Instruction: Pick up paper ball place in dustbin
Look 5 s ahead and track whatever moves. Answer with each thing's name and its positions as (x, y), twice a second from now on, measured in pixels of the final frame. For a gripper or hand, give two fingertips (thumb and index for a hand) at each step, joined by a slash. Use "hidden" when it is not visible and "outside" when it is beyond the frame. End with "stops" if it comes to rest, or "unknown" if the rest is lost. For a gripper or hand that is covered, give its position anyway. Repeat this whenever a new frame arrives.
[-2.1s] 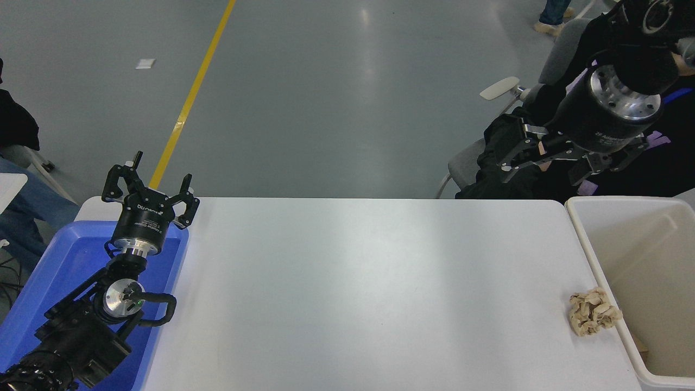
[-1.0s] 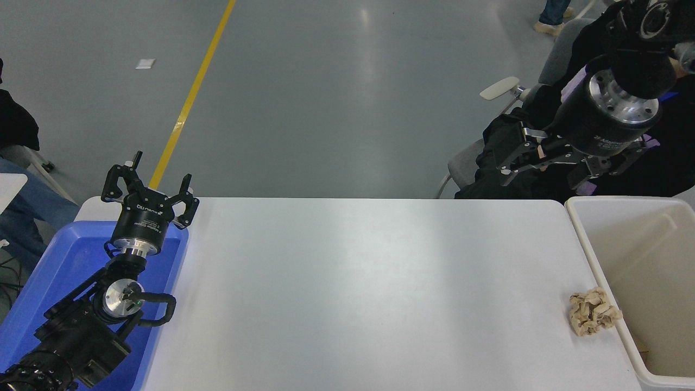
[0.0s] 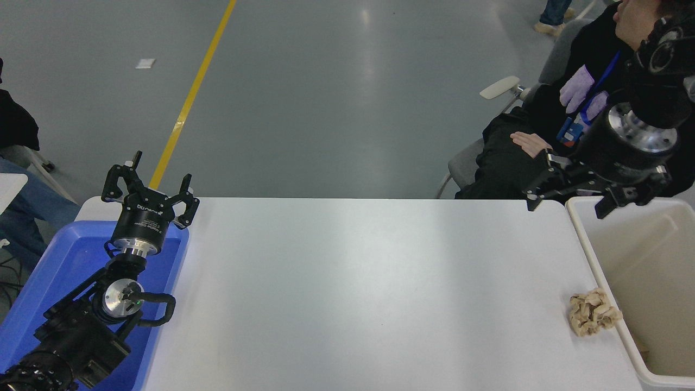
robot's right gripper: (527, 201)/(590, 207) (606, 212)/(669, 231) (597, 265)/(649, 287) (587, 295)/(635, 319) (575, 301)/(620, 327) (576, 300)/(620, 326) (572, 304)/(602, 323) (580, 317)/(583, 320) (582, 317)/(582, 317) (586, 313)/(586, 313) (591, 313)/(591, 313)

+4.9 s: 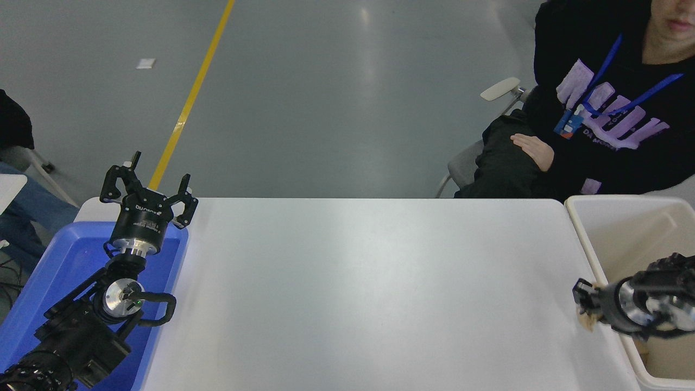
crumpled brown paper ball: (593, 306) (615, 272) (631, 187) (640, 177) hidden hidden hidden hidden hidden hidden hidden
left hand: outside (517, 118)/(509, 128) (545, 135)/(533, 143) (518, 132)/(504, 133) stops
robot's right gripper: (586, 313)/(586, 313) (610, 280)/(610, 280) (624, 201)/(624, 201) (678, 201)/(678, 201) outside outside outside outside outside outside (663, 240)/outside

